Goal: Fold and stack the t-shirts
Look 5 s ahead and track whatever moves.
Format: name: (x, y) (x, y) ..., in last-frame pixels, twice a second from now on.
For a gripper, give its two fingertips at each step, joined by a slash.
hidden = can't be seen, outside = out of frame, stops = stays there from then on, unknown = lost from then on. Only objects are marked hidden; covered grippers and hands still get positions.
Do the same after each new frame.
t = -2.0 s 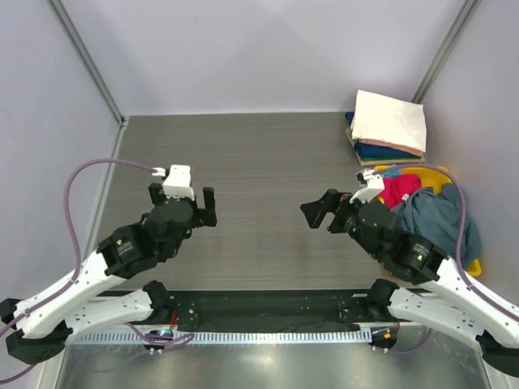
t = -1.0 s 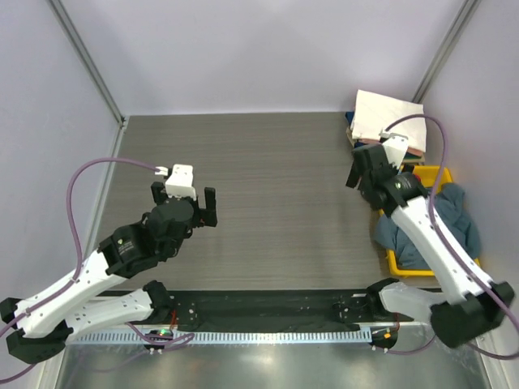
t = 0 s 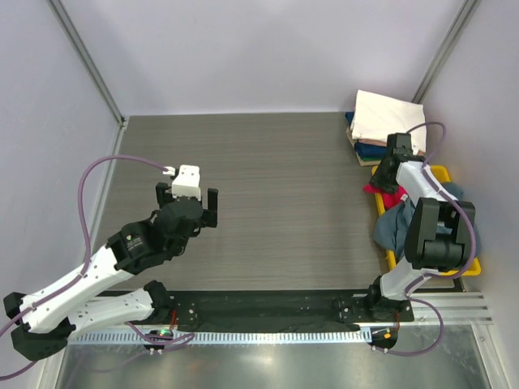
red t-shirt: (396, 190) (396, 190) (402, 159) (349, 164) (296, 170) (302, 203) (302, 203) (302, 203) (307, 208) (298, 224) (298, 224)
robot's left gripper: (181, 197)/(213, 201) (183, 198)/(214, 203) (181, 198)/(211, 203) (178, 199)/(208, 203) (160, 197)/(194, 197) (195, 201)/(228, 204) (217, 195)/(244, 192) (229, 194)/(237, 192) (244, 177)/(244, 177) (296, 251)/(323, 258) (203, 187)/(227, 176)
robot's right gripper: (374, 187)/(382, 191) (381, 181)/(382, 182) (411, 84)/(411, 84) outside (366, 117)/(366, 117) (363, 182)/(379, 204) (345, 193)/(363, 209) (336, 194)/(356, 208) (349, 166)/(373, 179) (381, 166)/(410, 183) (355, 194)/(381, 208)

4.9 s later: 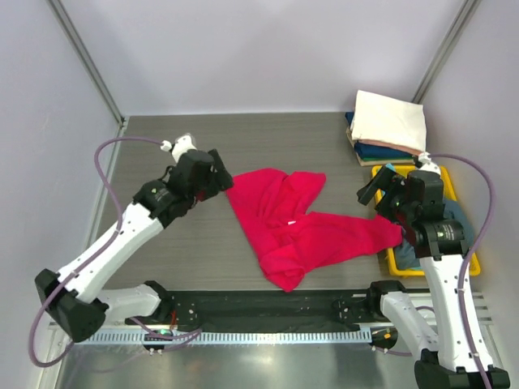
red t-shirt: (298, 224) (298, 224) (279, 214) (260, 204) (250, 196) (242, 190) (242, 190) (242, 190) (242, 188) (247, 201) (249, 211)
robot's left gripper: (208, 189)/(232, 178) (211, 189)/(229, 179) (219, 181)/(219, 181) (166, 195)/(166, 195) (165, 207)/(165, 207) (165, 207)/(165, 207) (166, 208)/(167, 207) (166, 207)/(166, 207) (149, 187)/(149, 186) (67, 165)/(67, 165) (59, 109)/(59, 109)
robot's right gripper: (359, 192)/(386, 206) (339, 201)/(362, 213) (309, 234)/(331, 243) (283, 195)/(301, 201) (278, 162)/(299, 163) (251, 224)/(268, 220) (258, 225)/(267, 222) (268, 222)/(268, 222) (316, 171)/(316, 171) (444, 150)/(444, 150) (456, 73)/(456, 73)

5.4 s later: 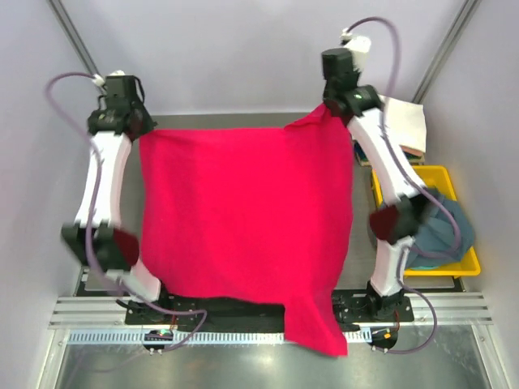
red t-shirt: (250, 219) (255, 226) (255, 225) (253, 209) (250, 185) stops
robot's left gripper: (146, 127)/(146, 127) (149, 170)/(170, 158) (157, 207)/(176, 193) (160, 192)/(176, 181) (162, 163)/(178, 151) (126, 207)/(141, 186) (144, 242)/(153, 223) (146, 238)/(153, 224) (148, 225)/(148, 225) stops
robot's right gripper: (340, 87)/(343, 87) (314, 134)/(340, 139) (294, 170)/(318, 176) (291, 159)/(314, 166) (289, 135)/(310, 143) (306, 146)/(330, 155) (314, 232)/(337, 242) (312, 238)/(336, 248) (310, 251)/(333, 261) (303, 267)/(314, 271) (314, 259)/(314, 259)

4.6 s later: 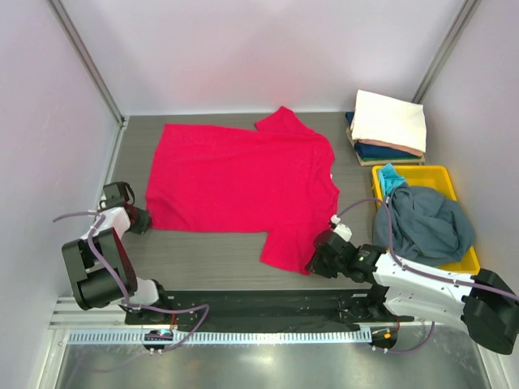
red t-shirt: (250, 185) (248, 182) (245, 171) (244, 165) (244, 162) (244, 162) (244, 162) (244, 162) (244, 153) (253, 179) (257, 199)
robot's left gripper: (149, 225)/(149, 225) (145, 212)/(145, 212) (144, 198)/(144, 198) (148, 188)/(148, 187) (147, 172)/(153, 164) (142, 207)/(155, 191) (145, 216)/(155, 197) (148, 210)/(154, 195) (150, 172)/(150, 172) (146, 205)/(146, 205) (140, 242)/(145, 226)
robot's right gripper: (306, 268)/(310, 270) (308, 238)/(308, 238) (312, 180)/(312, 180) (314, 148)/(314, 148) (310, 125)/(328, 133) (325, 167)/(346, 178) (321, 192)/(339, 202) (324, 190)/(335, 196) (328, 175)/(329, 176) (340, 200)/(341, 201) (341, 225)/(357, 239)

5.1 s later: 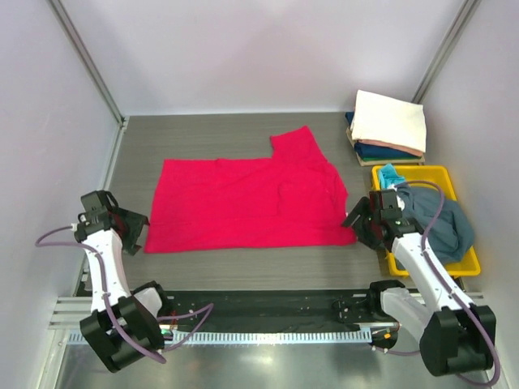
robot's left gripper: (140, 245)/(146, 225) (137, 223)/(153, 204) (146, 227)/(162, 212) (149, 225)/(165, 211) (150, 216)/(167, 202) (150, 151)/(163, 141) (160, 162)/(171, 153) (164, 161)/(172, 156) (169, 161)/(169, 161) (168, 163)/(168, 163) (162, 177)/(162, 177)
robot's right gripper: (342, 224)/(359, 238) (333, 142)/(353, 152) (301, 125)/(321, 128) (299, 128)/(317, 131) (305, 128)/(305, 128) (296, 133)/(296, 133) (293, 134)/(293, 134) (292, 135)/(292, 135) (292, 135)/(292, 135) (295, 149)/(295, 149) (308, 155)/(308, 155)

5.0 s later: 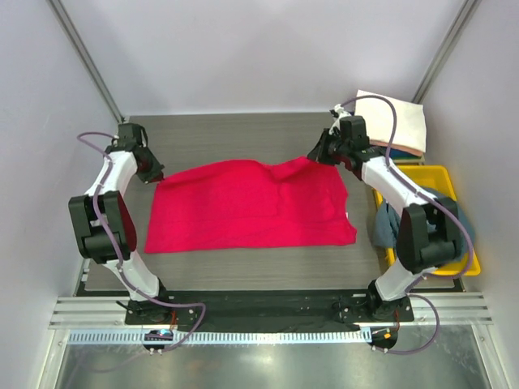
red t-shirt: (252, 206) (251, 215) (250, 216) (249, 215) (246, 211) (242, 211) stops
robot's left gripper: (161, 178)/(161, 178) (154, 185)/(154, 185) (137, 199)/(153, 184) (162, 190)/(177, 181) (181, 219)/(194, 211) (226, 256)/(240, 248) (273, 253)/(288, 246) (235, 232)/(252, 225) (177, 234)/(202, 226) (143, 232)/(171, 223) (138, 234)/(166, 224)
robot's right gripper: (309, 157)/(309, 157) (323, 176)/(323, 176) (331, 200)/(348, 209) (307, 208)/(323, 216) (290, 192)/(307, 199) (254, 144)/(269, 149) (238, 139)/(252, 143) (241, 135)/(258, 138) (269, 229)/(290, 229) (273, 269)/(284, 268) (274, 274)/(278, 274)

